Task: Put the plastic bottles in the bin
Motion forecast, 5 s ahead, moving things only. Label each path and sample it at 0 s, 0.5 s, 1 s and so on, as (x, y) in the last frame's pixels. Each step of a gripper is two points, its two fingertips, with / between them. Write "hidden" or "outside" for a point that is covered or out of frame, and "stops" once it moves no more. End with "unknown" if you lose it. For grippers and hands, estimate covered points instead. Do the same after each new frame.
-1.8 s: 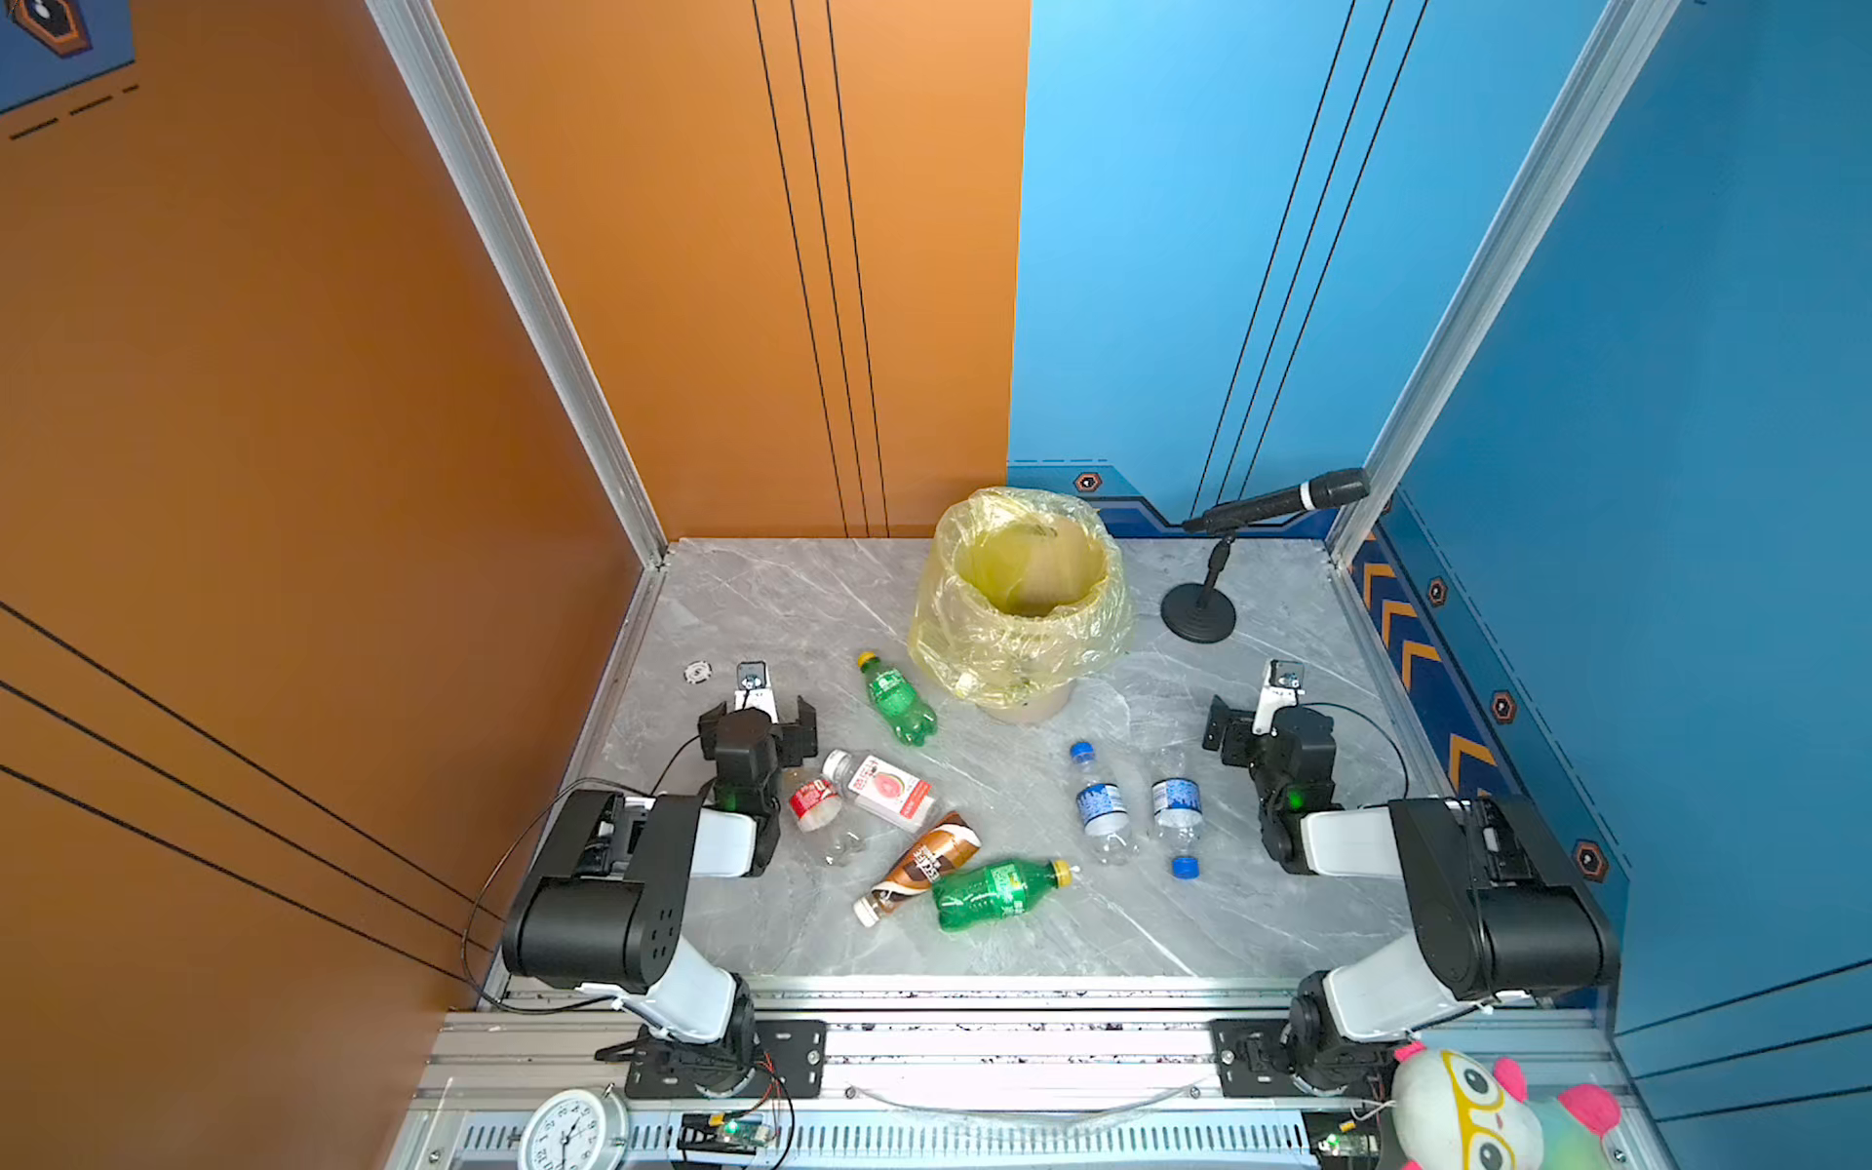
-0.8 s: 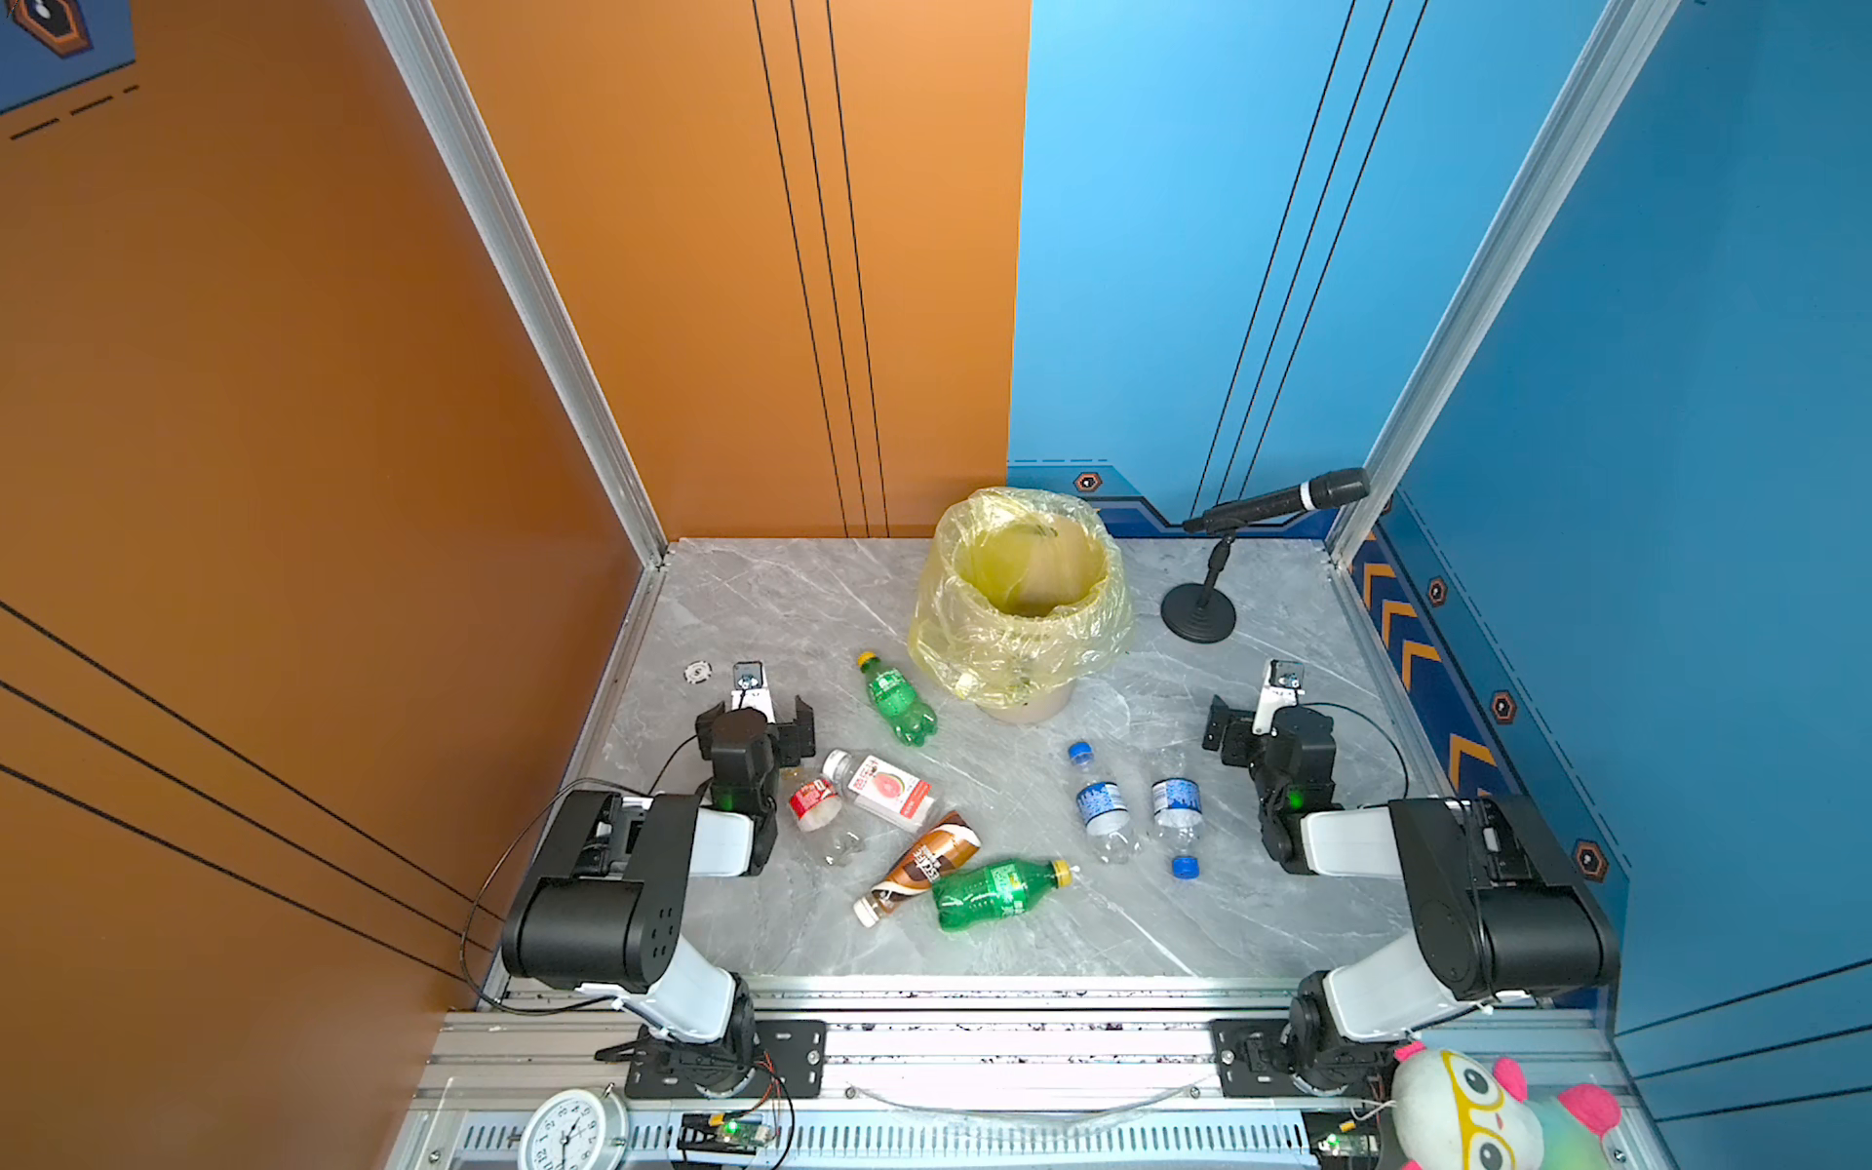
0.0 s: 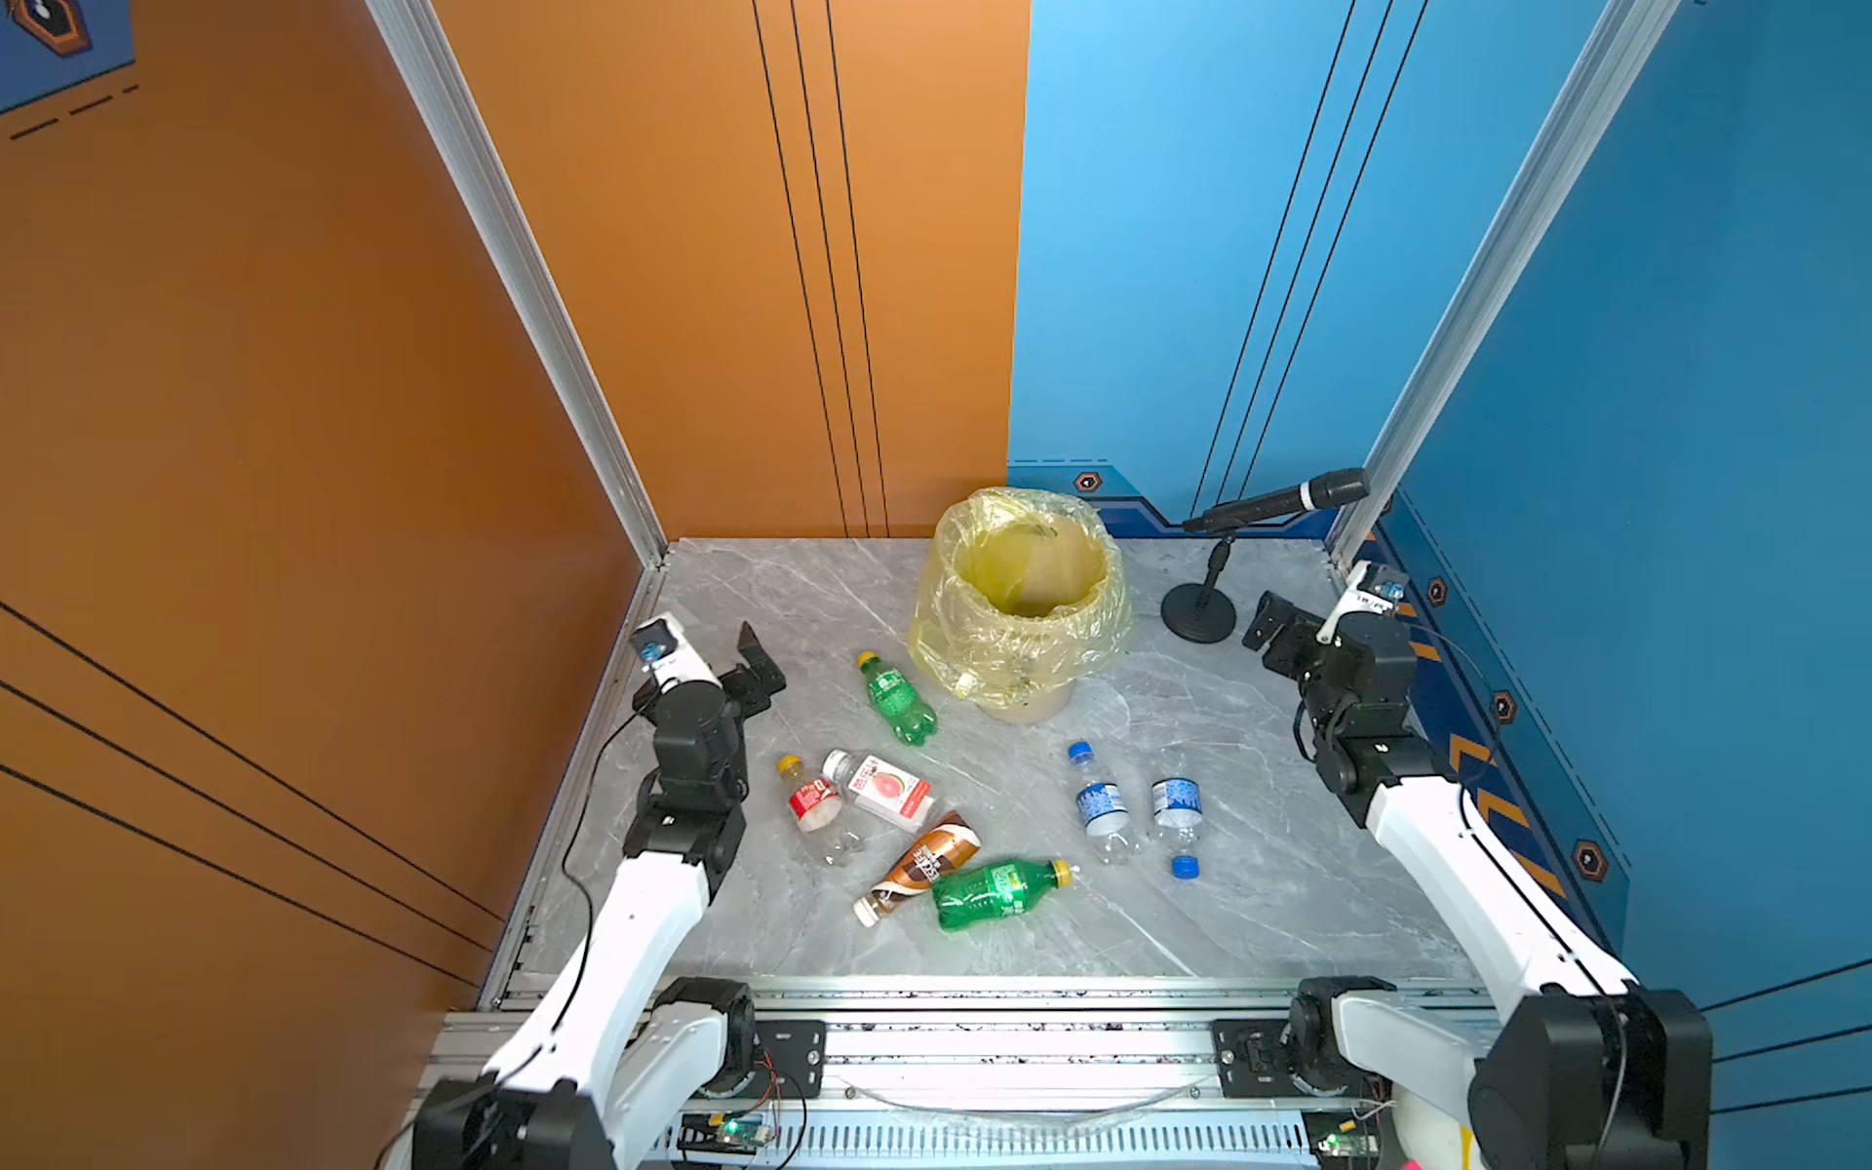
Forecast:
clear water bottle with blue cap: (1176, 807) (1176, 807) (1176, 807) (1183, 790) (1170, 655) (1091, 546) (1024, 518) hidden hidden hidden hidden
robot's left gripper: (674, 663)/(748, 629) (694, 766)/(759, 720) (702, 778)/(764, 731) (697, 790)/(757, 741) (697, 805)/(756, 754) (700, 814)/(757, 762) (701, 820)/(758, 768) (709, 823)/(767, 771) (754, 838)/(809, 795) (784, 837)/(842, 803) (791, 827)/(831, 802)
robot's right gripper: (1263, 598)/(1338, 628) (1180, 767)/(1254, 785) (1153, 800)/(1218, 812) (1160, 792)/(1198, 799) (1181, 653)/(1222, 661) (1036, 497)/(1076, 496) (999, 500)/(1047, 495) (1060, 559)/(1140, 554) (1153, 660)/(1228, 677) stops

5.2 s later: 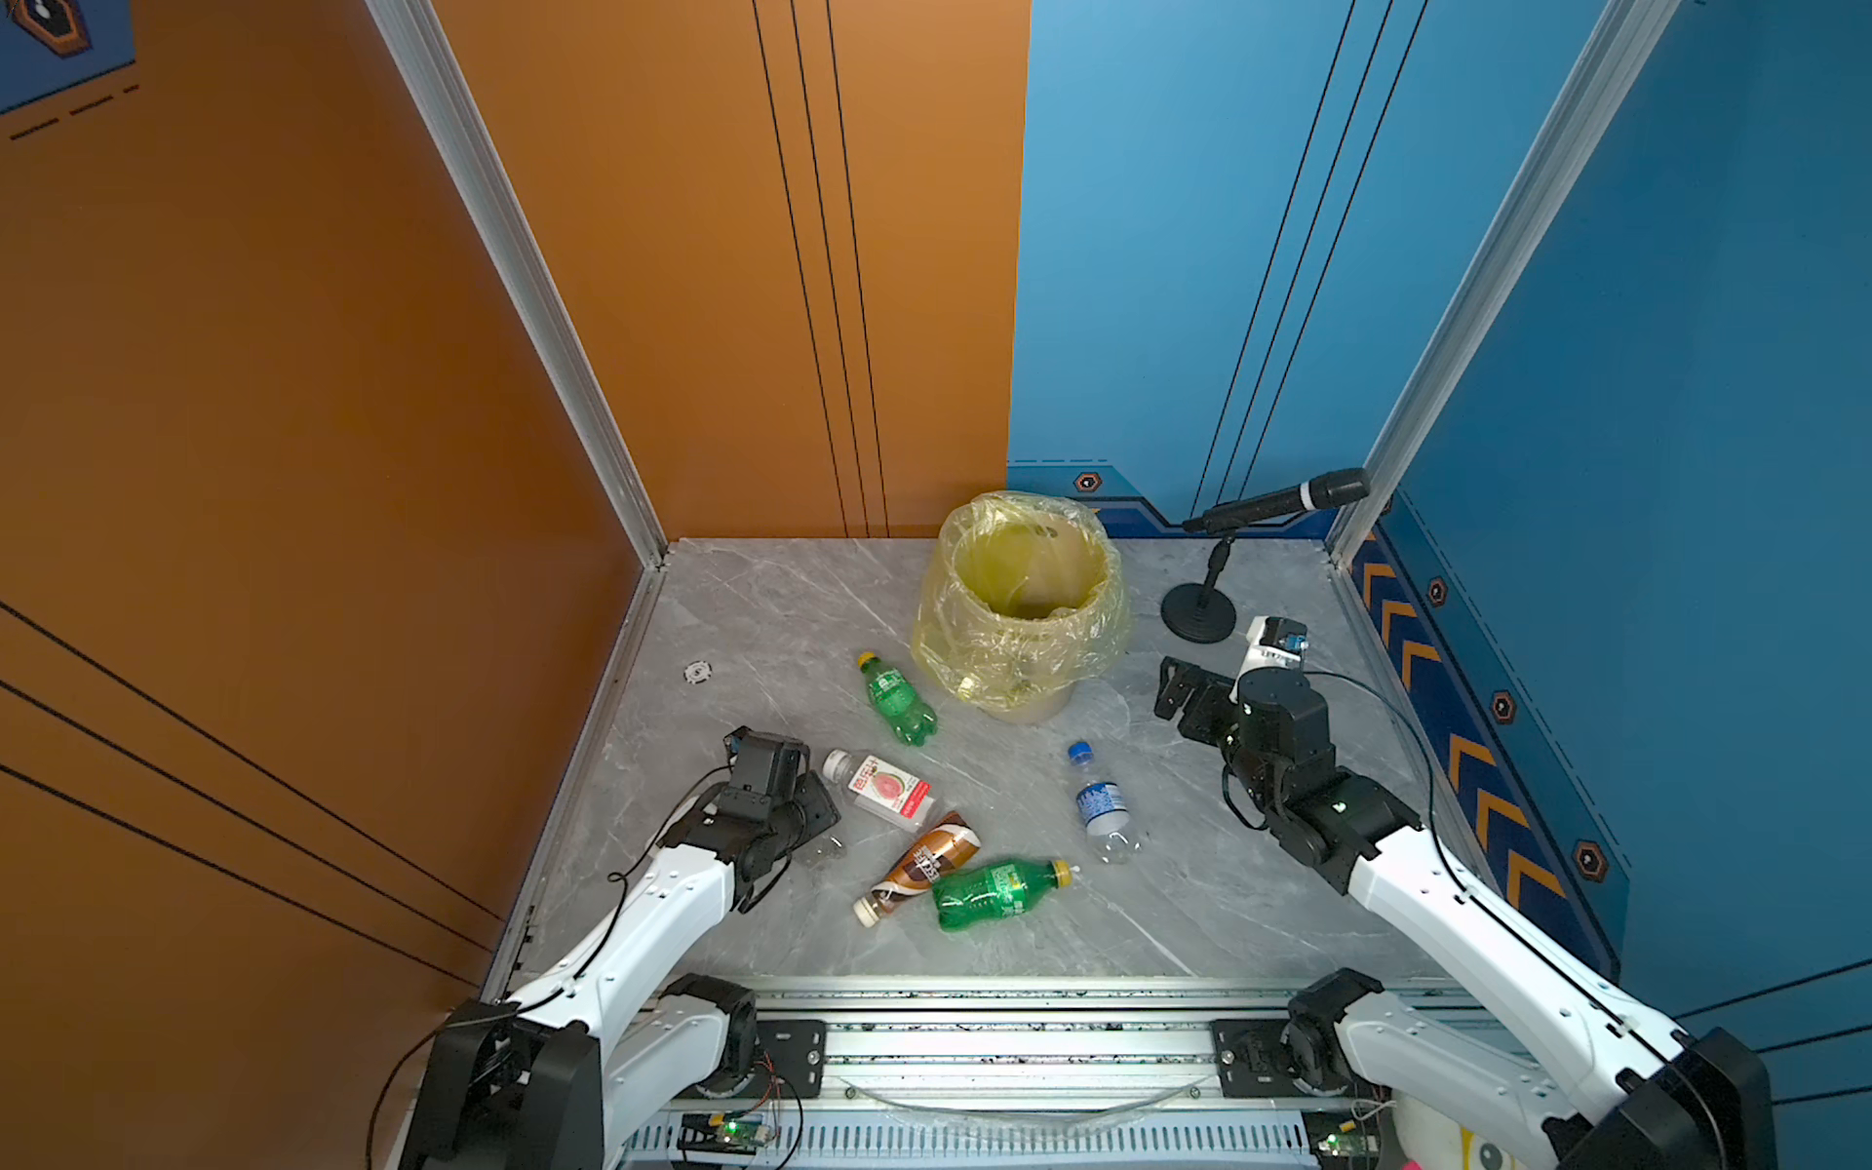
clear bottle with red label and yellow cap: (804, 804) (796, 755) (813, 693) (957, 559) (1043, 529) (1045, 547) (1036, 575) (1027, 603) stops
clear water bottle with blue cap: (1100, 804) (1100, 804) (1100, 804) (1100, 804) (1100, 804) (1100, 804) (1100, 804) (1100, 804) (1100, 804) (1105, 801) (1139, 759)
robot's left gripper: (790, 820)/(828, 796) (782, 768)/(819, 747) (802, 699)/(840, 683) (958, 549)/(999, 548) (1029, 534)/(1067, 535) (1025, 540)/(1078, 543) (1000, 514)/(1070, 521) (838, 720)/(912, 711) (797, 754)/(870, 734) (781, 772)/(852, 747) (771, 782)/(841, 753)
robot's right gripper: (1166, 662)/(1238, 685) (1164, 665)/(1236, 689) (1166, 666)/(1237, 691) (1181, 667)/(1252, 694) (1206, 677)/(1276, 707) (1209, 679)/(1278, 712) (1207, 682)/(1276, 714) (1160, 709)/(1228, 735) (1084, 776)/(1154, 784) (1086, 800)/(1132, 801) (1108, 769)/(1146, 772)

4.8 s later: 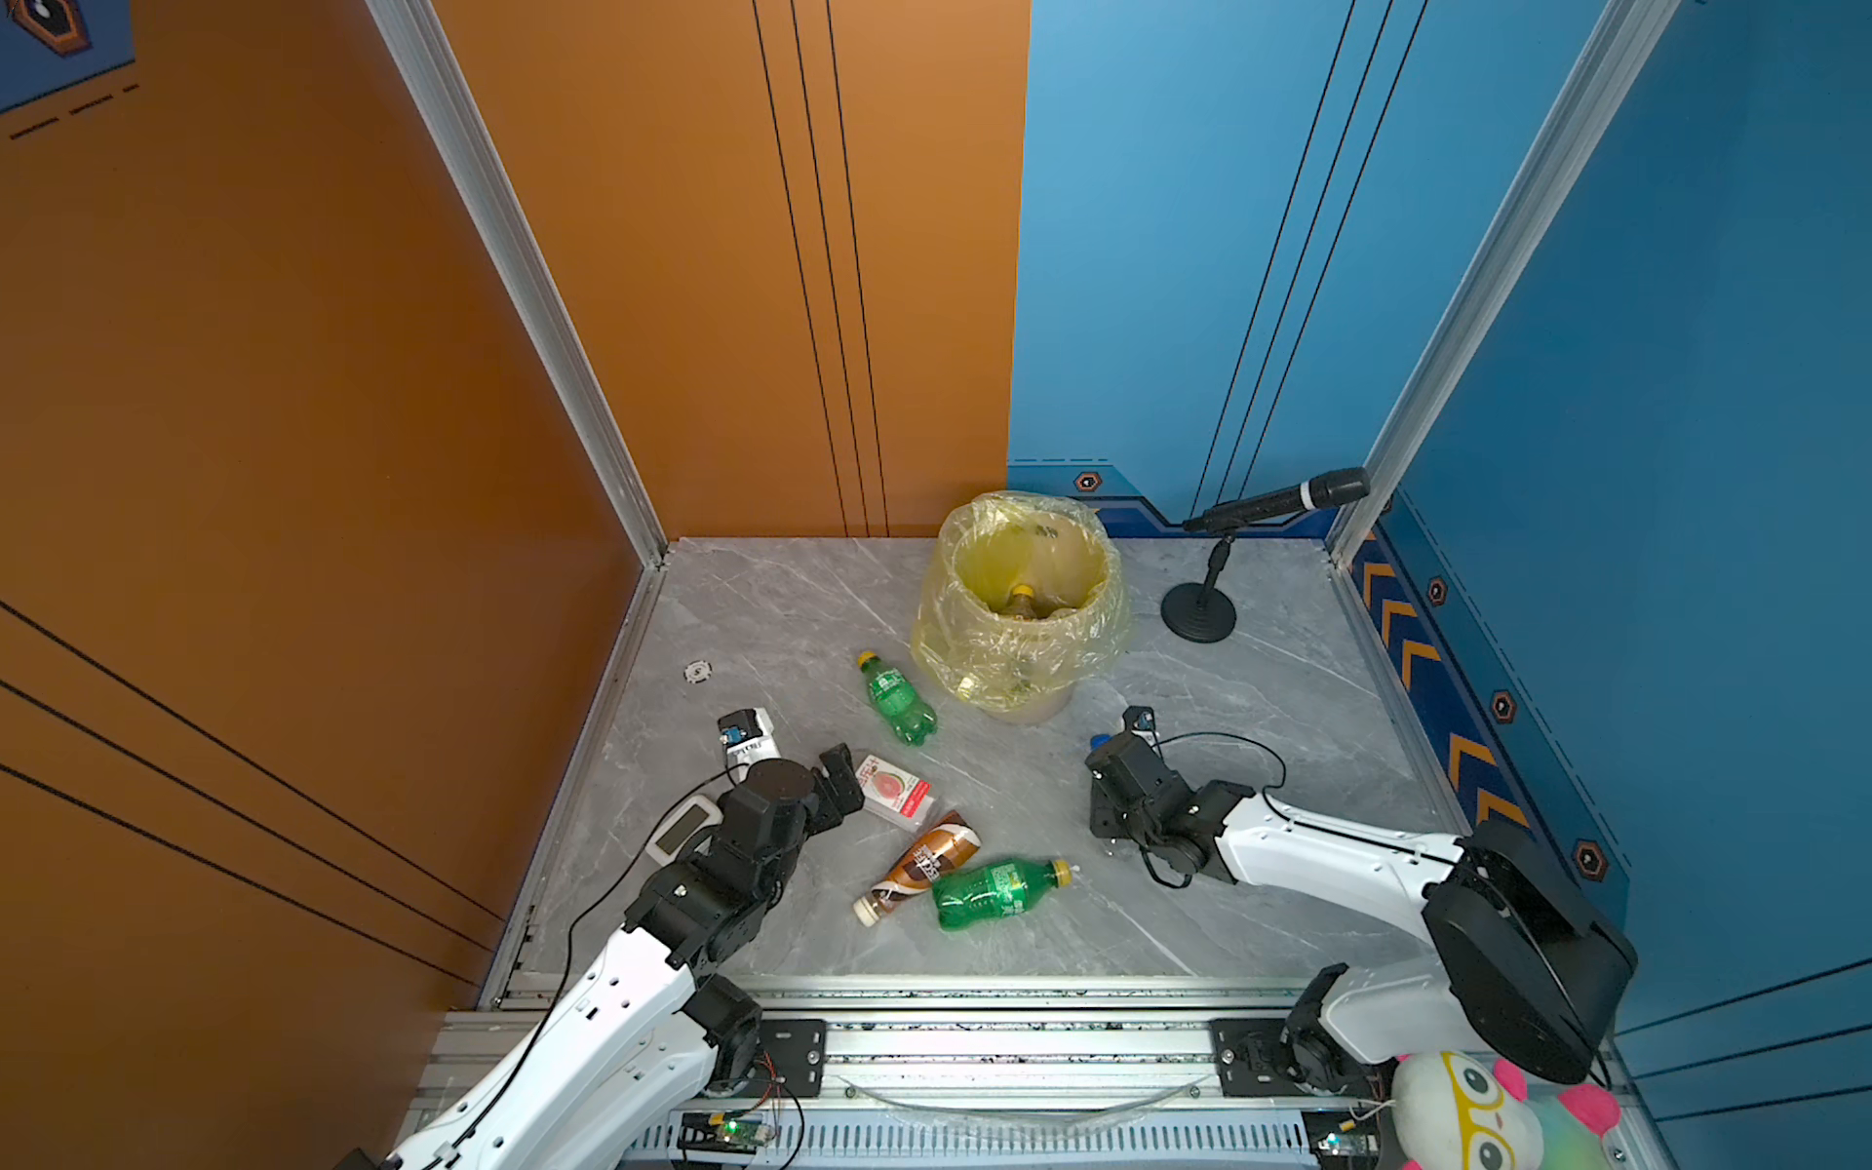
clear water bottle with blue cap: (1112, 796) (1179, 705) (1098, 590) (1047, 534) (1041, 569) (1035, 597) stops
robot's left gripper: (774, 778)/(845, 750) (767, 794)/(834, 762) (760, 803)/(825, 768) (754, 810)/(818, 773) (753, 815)/(817, 778) (765, 817)/(828, 780) (796, 800)/(859, 759) (842, 802)/(905, 767) (866, 799)/(918, 764) (882, 784)/(919, 754) (848, 769)/(880, 737)
robot's right gripper: (1094, 795)/(1132, 797) (1157, 701)/(1198, 709) (1107, 584)/(1149, 587) (1009, 527)/(1048, 525) (1008, 536)/(1084, 532) (1107, 678)/(1183, 682) (1122, 674)/(1198, 682) (1138, 683)/(1214, 695) stops

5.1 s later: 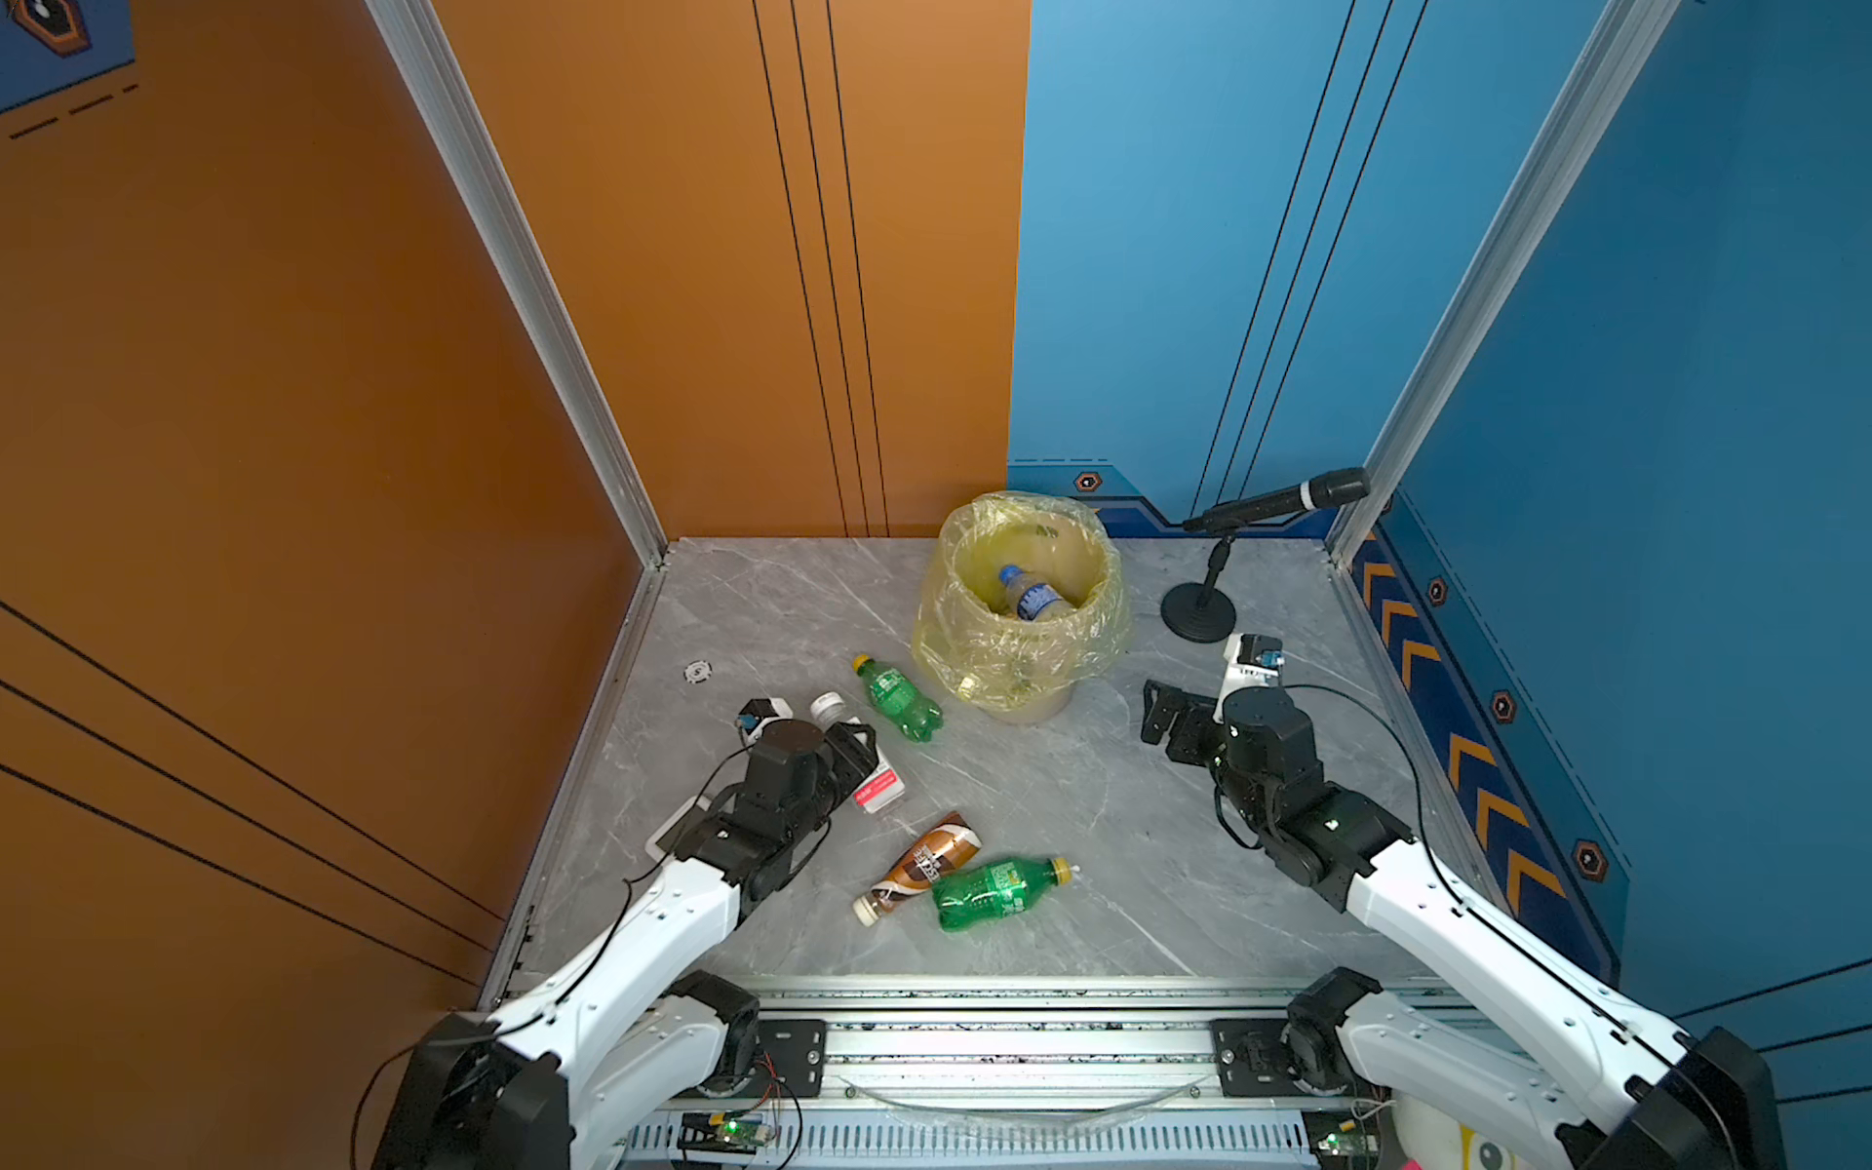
white-capped bottle with pink and white label: (860, 755) (830, 721) (908, 578) (996, 543) (1042, 562) (1040, 583) stops
robot's left gripper: (839, 763)/(870, 731) (804, 736)/(839, 708) (872, 579)/(915, 562) (1010, 520)/(1055, 515) (1016, 521)/(1080, 514) (946, 510)/(1019, 513) (827, 687)/(902, 684) (807, 712)/(880, 704) (791, 737)/(861, 723) stops
robot's right gripper: (1148, 686)/(1222, 701) (1142, 689)/(1215, 704) (1149, 684)/(1222, 701) (1162, 691)/(1235, 709) (1170, 694)/(1243, 714) (1174, 693)/(1247, 713) (1159, 701)/(1229, 724) (1092, 779)/(1156, 811) (1031, 835)/(1098, 870) (995, 851)/(1055, 894) (983, 851)/(1033, 895)

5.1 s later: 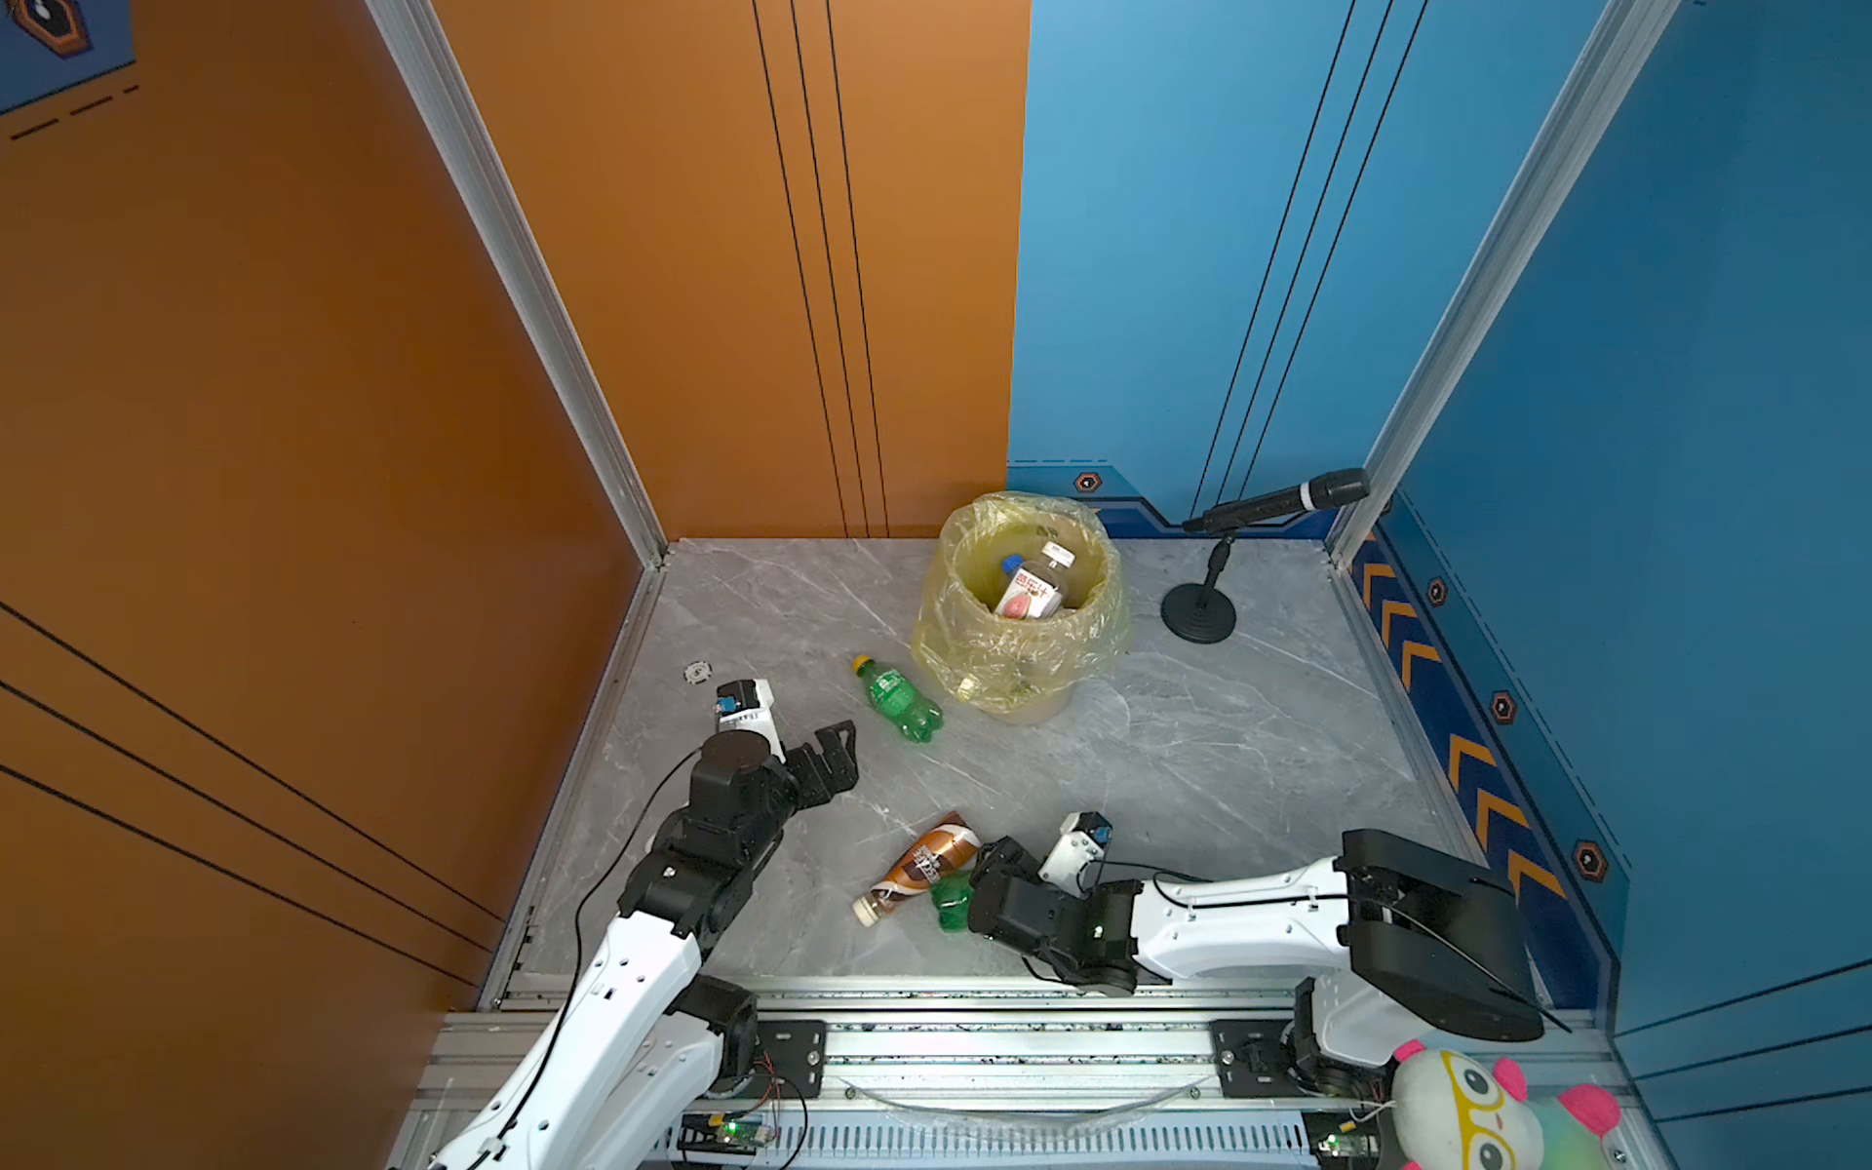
large green bottle with yellow cap: (994, 889) (989, 874) (1027, 839) (1109, 714) (1060, 586) (1016, 551) (1000, 566) stops
robot's left gripper: (785, 745)/(851, 726) (784, 747)/(849, 726) (786, 760)/(850, 738) (784, 776)/(847, 752) (781, 778)/(843, 752) (778, 787)/(841, 760) (779, 789)/(841, 761) (803, 789)/(864, 768) (862, 819)/(929, 831) (894, 838)/(961, 870) (911, 842)/(958, 866)
robot's right gripper: (983, 851)/(1031, 894) (993, 839)/(1024, 872) (1026, 807)/(1060, 833) (1116, 688)/(1160, 703) (1039, 512)/(1085, 518) (1003, 500)/(1045, 500) (1019, 506)/(1096, 506) (1127, 664)/(1197, 675) (1137, 661)/(1205, 678) (1140, 666)/(1207, 684) (1158, 668)/(1224, 689)

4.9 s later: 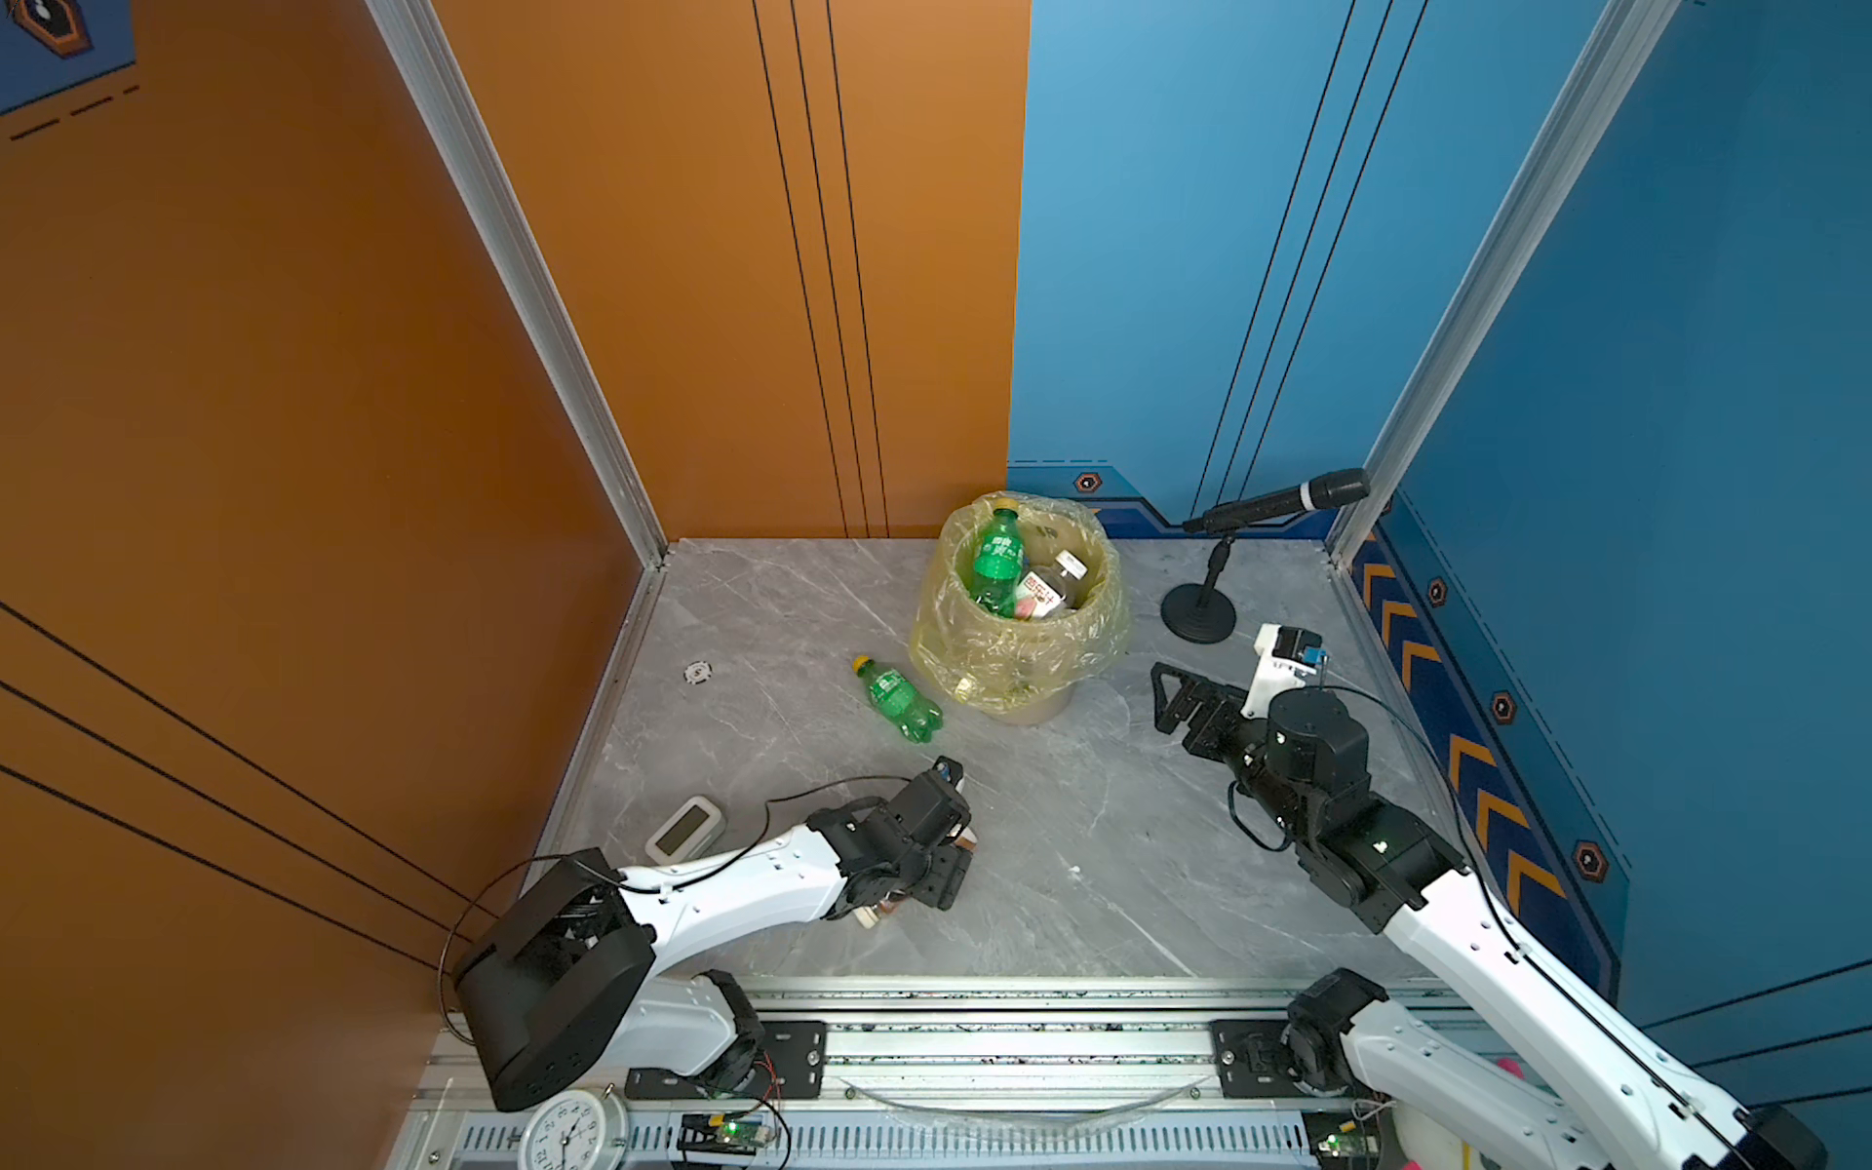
brown coffee bottle: (921, 869) (921, 842) (898, 753) (956, 604) (1044, 501) (1061, 501) (1064, 562) (1066, 584) stops
robot's left gripper: (908, 842)/(960, 869) (914, 815)/(953, 834) (876, 749)/(917, 757) (936, 575)/(979, 587) (1035, 474)/(1074, 488) (1051, 482)/(1087, 496) (1019, 495)/(1080, 524) (939, 515)/(1017, 543) (777, 734)/(852, 724) (735, 763)/(806, 738) (720, 778)/(788, 748)
robot's right gripper: (1156, 668)/(1222, 689) (1169, 669)/(1233, 694) (1167, 668)/(1231, 694) (1180, 667)/(1242, 693) (1191, 672)/(1253, 699) (1207, 667)/(1268, 697) (1202, 670)/(1262, 700) (1201, 675)/(1262, 705) (1114, 702)/(1184, 709) (929, 761)/(1003, 724) (849, 757)/(918, 717)

